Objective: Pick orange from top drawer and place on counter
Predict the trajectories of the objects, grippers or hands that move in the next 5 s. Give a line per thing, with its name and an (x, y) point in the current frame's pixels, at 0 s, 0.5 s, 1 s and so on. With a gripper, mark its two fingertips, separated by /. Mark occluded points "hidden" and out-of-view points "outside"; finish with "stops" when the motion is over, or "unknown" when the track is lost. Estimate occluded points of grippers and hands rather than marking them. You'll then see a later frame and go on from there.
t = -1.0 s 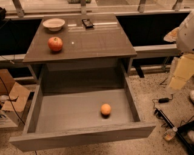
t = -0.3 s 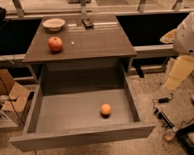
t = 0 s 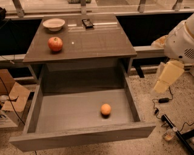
orange: (106, 109) (106, 109) (106, 109) (106, 109) (106, 109) (106, 109) (106, 109) (106, 109) (105, 111) (106, 100) (108, 81)
robot gripper: (154, 94)/(152, 46) (136, 96)/(140, 51) (127, 97)/(134, 56) (109, 103)/(117, 68) (100, 110)/(110, 78) (96, 116)/(107, 88) (94, 124)/(106, 99) (97, 121)/(106, 103) (100, 118)/(104, 108) (102, 106)/(105, 96) (103, 88)/(107, 77)

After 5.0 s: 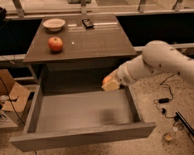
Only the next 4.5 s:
orange: (108, 81) (107, 60) (104, 49) (100, 43) (96, 37) (95, 38) (94, 39) stops
robot gripper: (103, 88)/(107, 77) (103, 68)/(106, 55) (100, 57)/(103, 44) (97, 50)/(100, 37) (93, 44)/(96, 31) (92, 44)/(95, 33) (91, 45)/(94, 35) (91, 46)/(93, 36) stops

